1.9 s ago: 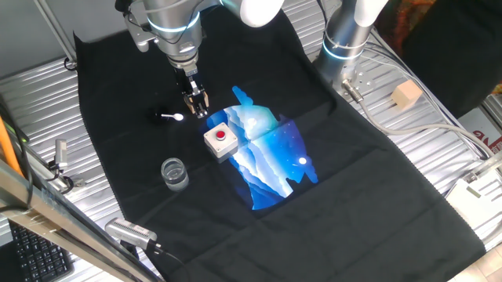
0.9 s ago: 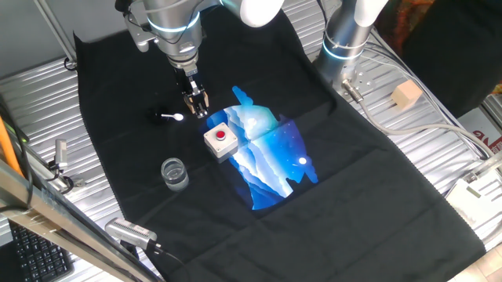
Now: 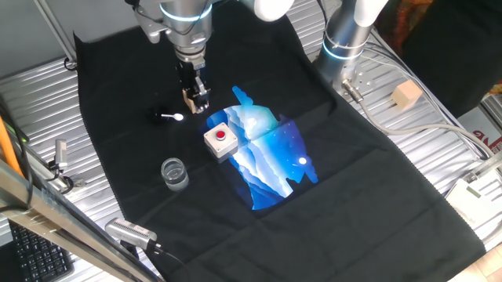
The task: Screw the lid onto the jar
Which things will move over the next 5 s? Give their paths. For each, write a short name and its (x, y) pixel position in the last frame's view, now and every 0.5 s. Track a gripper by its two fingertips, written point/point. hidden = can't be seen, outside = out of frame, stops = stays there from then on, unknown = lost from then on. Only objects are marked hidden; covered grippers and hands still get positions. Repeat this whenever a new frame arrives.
gripper: (199, 111)/(190, 97) (194, 107)/(193, 105) (193, 106)/(193, 106) (193, 105)/(193, 105) (185, 103)/(185, 103) (172, 106)/(172, 106) (165, 109)/(165, 109) (159, 109)/(159, 109) (155, 107)/(155, 107) (155, 103)/(155, 103) (155, 102)/(155, 102)

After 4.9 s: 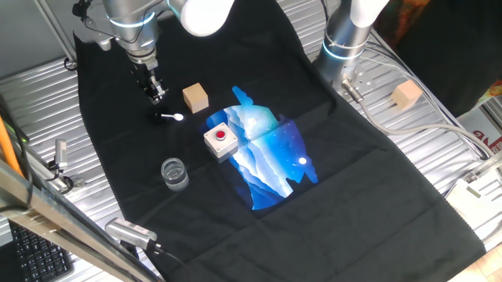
gripper: (155, 102)/(155, 102) (155, 98)/(155, 98) (155, 98)/(155, 98) (155, 97)/(155, 97) (155, 98)/(155, 98) (155, 97)/(155, 97) (155, 98)/(155, 98) (154, 98)/(154, 98) (146, 103)/(146, 103) (143, 104)/(143, 104) (140, 106)/(140, 106)

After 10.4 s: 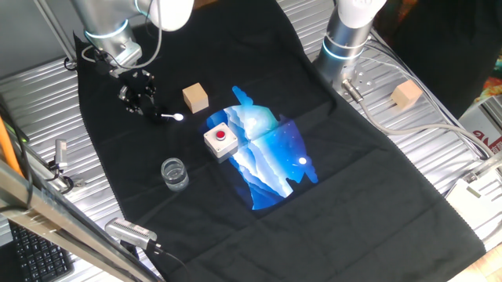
gripper: (149, 105)/(141, 113) (151, 107)/(143, 115) (150, 111)/(146, 115) (151, 111)/(147, 115) (151, 111)/(145, 117) (152, 111)/(144, 118) (152, 113)/(143, 121) stops

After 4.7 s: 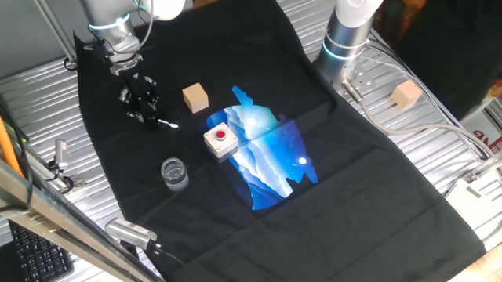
white spoon with black grip: (163, 122) (163, 122) (163, 122) (162, 123) (161, 123) (161, 123) (159, 124) (157, 125) (155, 130) stops

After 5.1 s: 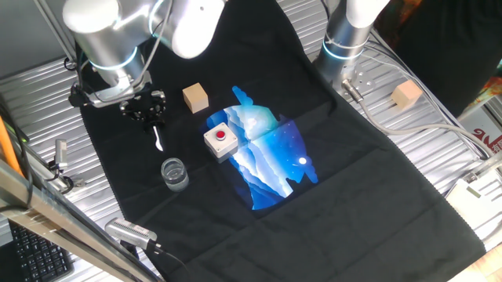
white spoon with black grip: (157, 134) (158, 139) (160, 141) (161, 143) (164, 145) (168, 146) (170, 148) (171, 149) (174, 150) (177, 151) (180, 154)
gripper: (155, 117)/(148, 120) (157, 121)/(150, 123) (160, 123)/(152, 125) (162, 123)/(154, 125) (165, 126)/(157, 127) (170, 126)/(162, 127) (172, 127)/(164, 128) (175, 127)/(167, 128) stops

